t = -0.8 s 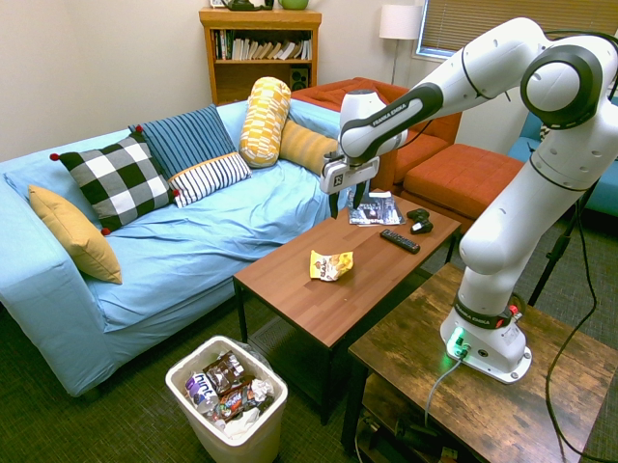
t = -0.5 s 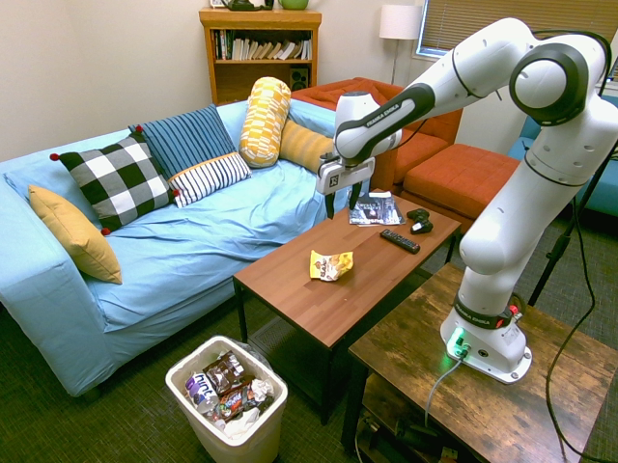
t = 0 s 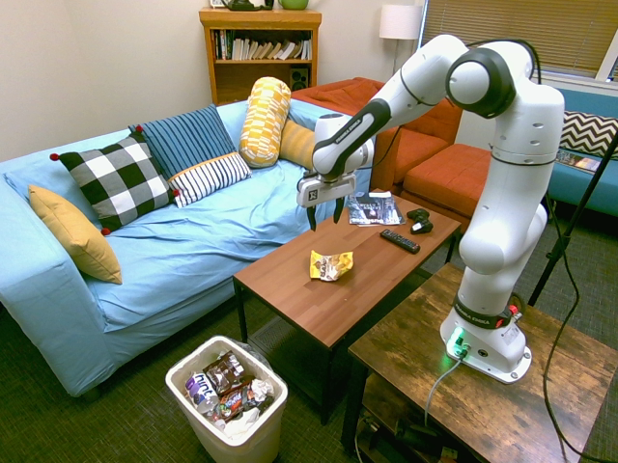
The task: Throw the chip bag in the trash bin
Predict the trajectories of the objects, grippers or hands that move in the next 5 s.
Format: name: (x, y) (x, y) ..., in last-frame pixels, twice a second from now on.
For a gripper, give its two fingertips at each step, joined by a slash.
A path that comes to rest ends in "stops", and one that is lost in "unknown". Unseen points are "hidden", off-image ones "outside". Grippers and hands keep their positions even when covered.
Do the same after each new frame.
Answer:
yellow chip bag: (330, 265) (330, 265) (330, 266) (330, 266) (328, 265) (328, 265) (327, 266) (325, 259) (297, 233) (250, 260) (234, 301)
robot gripper: (314, 231)/(336, 223) (310, 254)/(333, 247) (312, 260)/(335, 254) (312, 264)/(336, 259) (311, 266)/(333, 262) (314, 266)/(328, 263) (318, 265)/(324, 264) (318, 257)/(321, 256) (287, 229)/(290, 228) (237, 260)/(240, 258) (220, 305)/(223, 302)

